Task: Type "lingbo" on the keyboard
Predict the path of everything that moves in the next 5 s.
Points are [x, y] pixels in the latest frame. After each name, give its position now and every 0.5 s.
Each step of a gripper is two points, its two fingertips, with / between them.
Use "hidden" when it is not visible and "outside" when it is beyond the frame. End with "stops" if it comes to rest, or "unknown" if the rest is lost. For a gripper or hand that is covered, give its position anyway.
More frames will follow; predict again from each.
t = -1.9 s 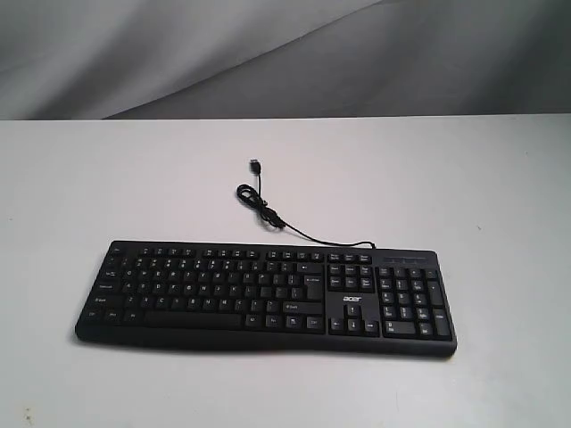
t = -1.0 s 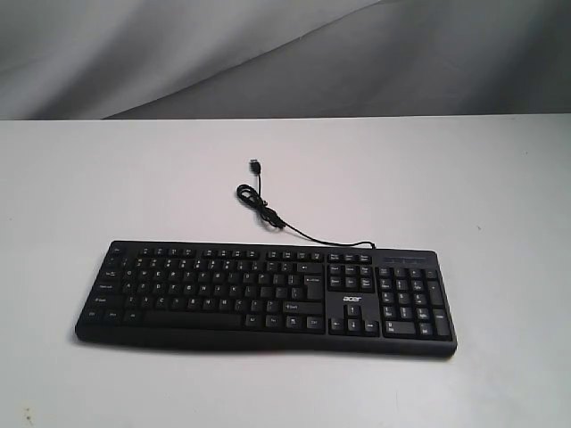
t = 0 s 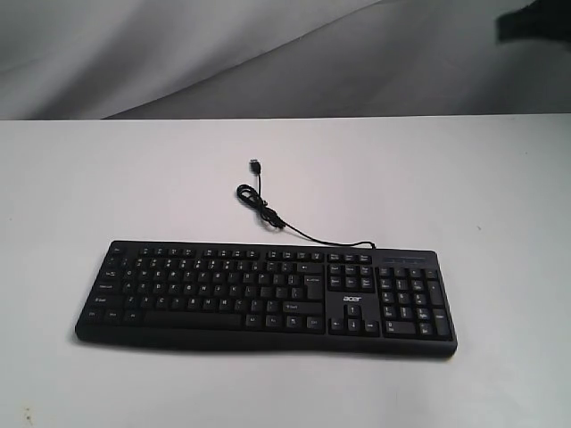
robot's right gripper: [543, 29]/[543, 29] [259, 244]/[259, 244] [247, 283]/[247, 283] [242, 287]/[242, 287] [242, 287]/[242, 287] [225, 265]/[225, 265] [226, 273]/[226, 273] [224, 273]/[224, 273] [194, 286]/[194, 286] [201, 297]/[201, 297] [202, 299]/[202, 299]

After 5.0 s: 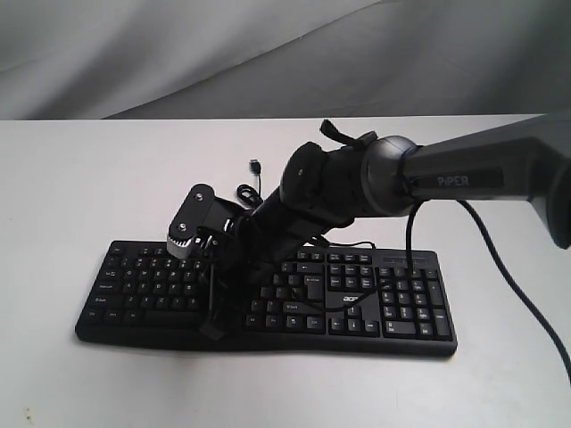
robot's right gripper: [203, 301]/[203, 301] [187, 275]/[187, 275] [179, 285]/[179, 285] [182, 289]/[182, 289] [180, 286]/[180, 286] [185, 295]/[185, 295] [185, 301]/[185, 301] [189, 268]/[189, 268] [232, 273]/[232, 273] [238, 270]/[238, 270] [243, 269]/[243, 269]

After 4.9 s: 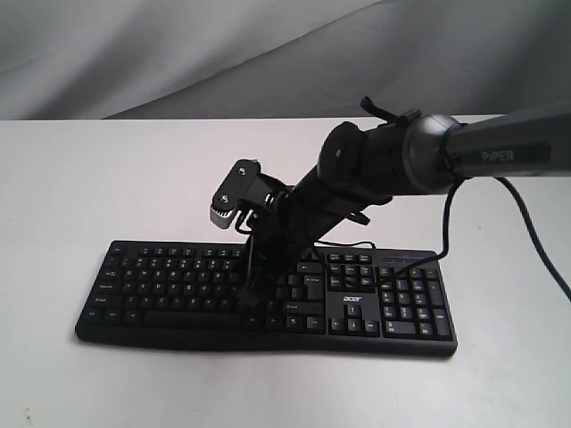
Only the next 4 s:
robot's right gripper: [243, 269]/[243, 269] [241, 271]/[241, 271] [281, 27]/[281, 27] outside outside outside outside outside outside

